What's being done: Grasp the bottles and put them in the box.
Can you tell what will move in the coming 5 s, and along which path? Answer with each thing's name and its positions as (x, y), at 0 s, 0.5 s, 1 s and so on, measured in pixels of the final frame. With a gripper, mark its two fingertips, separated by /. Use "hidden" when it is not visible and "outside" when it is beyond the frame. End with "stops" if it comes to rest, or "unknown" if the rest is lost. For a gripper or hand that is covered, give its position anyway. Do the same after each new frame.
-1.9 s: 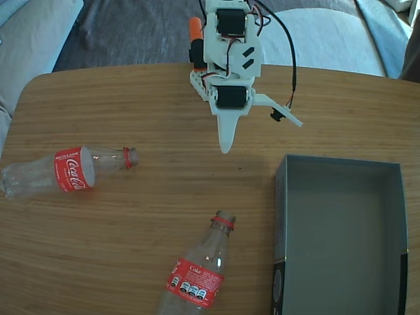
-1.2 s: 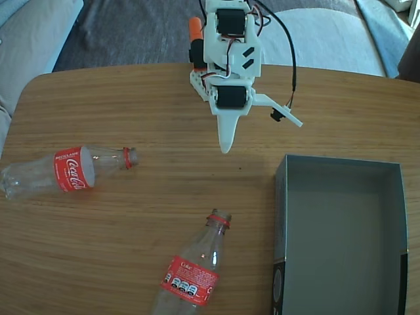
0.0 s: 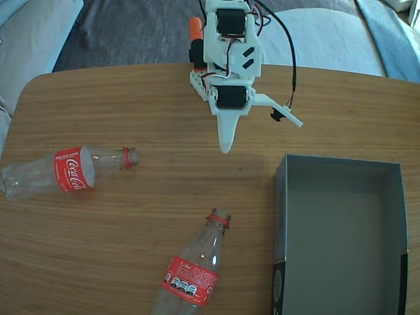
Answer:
gripper: (226, 151)/(226, 151) (226, 151)/(226, 151) (226, 150)/(226, 150) (227, 148)/(227, 148) (227, 163)/(227, 164) (224, 163)/(225, 163) (224, 167)/(224, 167) (223, 174)/(223, 174) (222, 187)/(249, 192) (217, 208)/(256, 216) (195, 211)/(236, 224)

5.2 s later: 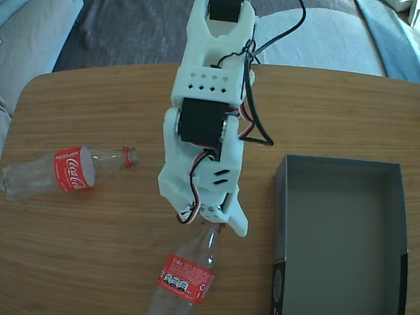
clear Coca-Cola bottle with red label: (187, 275) (193, 277) (194, 278) (198, 280) (193, 278) (187, 277) (182, 281) (179, 279) (160, 276) (182, 253) (232, 235)
gripper: (192, 220)/(238, 236) (191, 225)/(236, 242) (206, 230)/(251, 241) (209, 231)/(252, 242) (204, 234)/(245, 245) (195, 233)/(227, 244) (193, 233)/(216, 241) (194, 232)/(208, 238) (182, 225)/(195, 231) (199, 190)/(214, 195) (243, 165)/(261, 168)

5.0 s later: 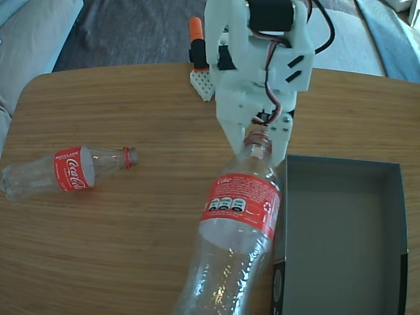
clear Coca-Cola bottle with red label: (232, 235) (273, 227) (309, 232) (335, 239) (338, 244) (330, 247) (326, 249) (324, 249) (327, 248) stops
gripper: (243, 165)/(261, 168) (290, 154)/(306, 157) (301, 162)/(317, 165) (328, 170)/(344, 171) (322, 177)/(337, 177) (315, 180)/(330, 181) (317, 187)/(331, 188) (311, 186)/(325, 187) (312, 187)/(336, 189) (305, 198)/(336, 202) (266, 193)/(296, 205)

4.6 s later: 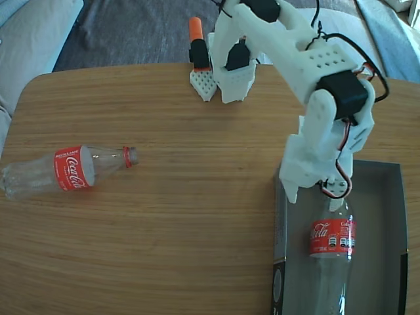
clear Coca-Cola bottle with red label: (332, 248) (326, 248) (320, 247) (319, 247) (321, 247) (326, 247) (324, 247) stops
gripper: (298, 203)/(329, 209) (249, 188)/(276, 205) (193, 176)/(204, 202) (142, 155)/(151, 179) (129, 128)/(135, 151) (149, 132)/(152, 156) (142, 136)/(142, 161) (136, 134)/(137, 167) (129, 143)/(132, 176) (127, 154)/(130, 186) (128, 156)/(130, 188)

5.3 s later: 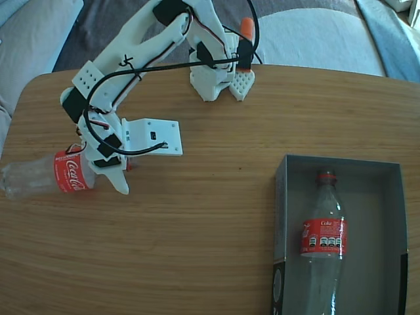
clear Coca-Cola bottle with red label: (66, 172) (65, 172) (79, 191) (105, 223) (130, 256) (203, 249) (291, 230) (362, 218) (382, 227) (382, 242) (380, 251)
gripper: (126, 160)/(128, 191) (125, 161)/(128, 185) (125, 161)/(126, 173) (124, 170)/(126, 181) (162, 206)/(171, 217) (258, 185)/(272, 193) (316, 157)/(330, 163) (353, 133)/(367, 135) (368, 150)/(381, 151) (368, 174)/(381, 176) (366, 185)/(378, 187)

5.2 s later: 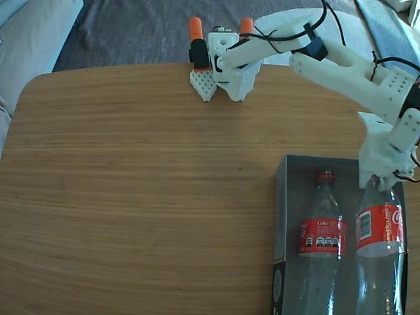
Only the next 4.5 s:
clear Coca-Cola bottle with red label: (380, 254) (388, 255) (378, 257) (366, 259) (361, 261) stops
gripper: (366, 188)/(378, 189) (367, 190)/(379, 190) (365, 193)/(382, 192) (358, 200)/(379, 203) (325, 219)/(339, 228) (275, 199)/(277, 202) (239, 176)/(240, 179) (231, 155)/(231, 155) (229, 143)/(229, 143) (234, 140)/(234, 140)

